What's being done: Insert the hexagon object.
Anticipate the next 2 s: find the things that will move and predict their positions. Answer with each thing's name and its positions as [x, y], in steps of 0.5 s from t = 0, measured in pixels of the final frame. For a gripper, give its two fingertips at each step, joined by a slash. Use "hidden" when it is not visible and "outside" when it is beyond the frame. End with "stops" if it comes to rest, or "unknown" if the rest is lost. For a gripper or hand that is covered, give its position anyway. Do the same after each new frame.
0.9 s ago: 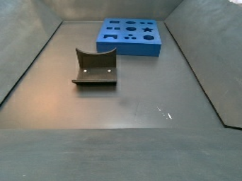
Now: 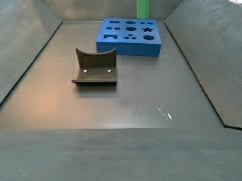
green hexagon peg: [143, 6] [145, 12] [147, 19] [149, 25] [151, 32]
robot gripper: outside outside outside [143, 20]/[155, 22] [145, 29]/[158, 32]

